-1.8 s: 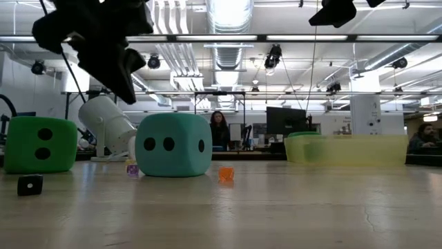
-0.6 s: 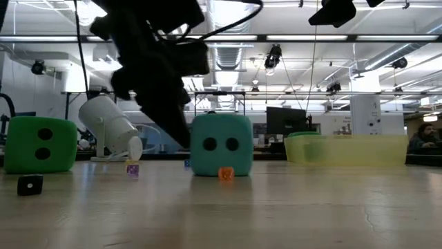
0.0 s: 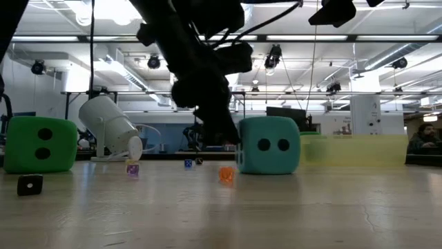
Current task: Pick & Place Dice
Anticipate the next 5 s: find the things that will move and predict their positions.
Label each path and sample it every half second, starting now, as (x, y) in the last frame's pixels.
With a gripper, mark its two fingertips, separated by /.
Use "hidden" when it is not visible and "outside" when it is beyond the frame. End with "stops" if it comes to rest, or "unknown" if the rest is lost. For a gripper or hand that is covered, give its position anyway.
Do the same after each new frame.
large teal foam die: (268, 145) (285, 145) stops
robot's left gripper: (238, 142)/(238, 142) (246, 133)/(246, 133) (212, 71)/(212, 71) (171, 34)/(171, 34) (164, 31)/(163, 30) stops
robot's right gripper: outside/(311, 22) outside/(311, 22) outside/(311, 22) outside/(311, 22) outside/(310, 24) (316, 14)/(290, 38) (301, 43)/(275, 63) (285, 75)/(263, 93) (276, 91)/(261, 108) (283, 106)/(268, 119) (284, 104)/(267, 121)

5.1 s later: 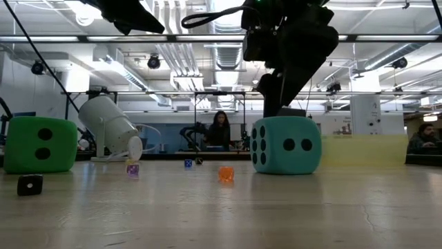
large teal foam die: (286, 145) (285, 145) (285, 145) (285, 145) (284, 145) (282, 145) (281, 145) (279, 145) (276, 134) (280, 102) (297, 71)
robot's right gripper: (285, 103)/(268, 121) (290, 113)/(272, 125) (294, 113)/(271, 124) (303, 110)/(269, 120) (306, 119)/(268, 125) (305, 140)/(267, 143) (302, 139)/(266, 143) (301, 146)/(265, 149) (290, 136)/(261, 140) (289, 96)/(270, 105) (295, 63)/(297, 73)

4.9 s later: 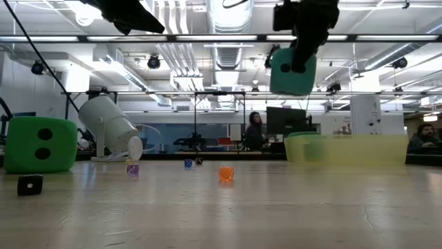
large teal foam die: (293, 71) (314, 68) (332, 90) (340, 110) (338, 129) (330, 139) (325, 140) (325, 140) (325, 140) (325, 141) (319, 148)
translucent yellow bin: (346, 150) (346, 150) (346, 150) (346, 150) (346, 150) (341, 150) (336, 150) stops
robot's right gripper: (295, 68)/(292, 78) (306, 69)/(323, 74) (323, 93)/(346, 92) (322, 113)/(346, 115) (323, 125)/(346, 126) (316, 142)/(339, 142) (312, 140)/(336, 140) stops

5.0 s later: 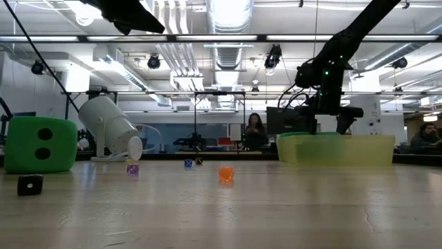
robot's left gripper: (164, 31)/(164, 30) (164, 31)/(164, 30) (164, 31)/(164, 30) (164, 31)/(164, 30) (164, 31)/(164, 30) (164, 31)/(164, 30) (164, 30)/(164, 30) (148, 40)/(148, 39) (98, 74)/(98, 74) (68, 102)/(68, 102) (51, 123)/(51, 124)
robot's right gripper: (311, 141)/(336, 141) (311, 127)/(335, 128) (304, 92)/(325, 98) (297, 74)/(314, 82) (292, 62)/(302, 73) (296, 49)/(296, 62) (315, 52)/(301, 66) (320, 47)/(303, 62) (317, 44)/(300, 60) stops

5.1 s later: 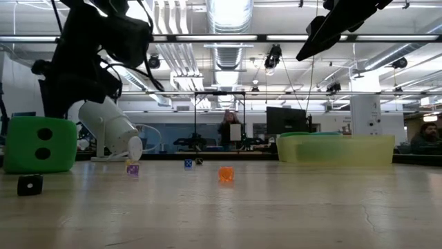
large green foam die: (41, 145) (41, 144) (41, 144) (74, 144) (115, 144) (137, 144) (147, 144) (175, 144) (209, 145) (211, 144) (215, 144)
small orange die: (226, 174) (226, 174) (226, 174) (226, 174) (226, 174) (226, 174) (226, 174) (236, 173) (251, 173) stops
robot's left gripper: (51, 125)/(51, 125) (85, 131)/(86, 131) (29, 118)/(29, 118) (44, 139)/(44, 139) (122, 125)/(123, 124) (33, 117)/(32, 116) (48, 140)/(47, 139) (152, 145)/(152, 144) (164, 124)/(164, 124) (179, 90)/(179, 89) (189, 150)/(189, 150)

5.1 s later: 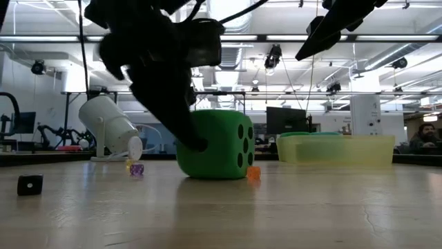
large green foam die: (215, 144) (247, 145) (256, 146) stops
robot's left gripper: (198, 147)/(198, 147) (224, 138)/(224, 138) (204, 107)/(204, 107) (173, 50)/(173, 50) (164, 45)/(164, 45) (163, 46)/(163, 46) stops
robot's right gripper: (314, 41)/(298, 59) (314, 41)/(298, 58) (314, 42)/(299, 59) (302, 47)/(288, 62) (262, 65)/(256, 78) (245, 93)/(240, 102) (248, 111)/(245, 118) (253, 115)/(248, 123) (256, 116)/(251, 126) (261, 125)/(256, 132) (252, 117)/(248, 124)

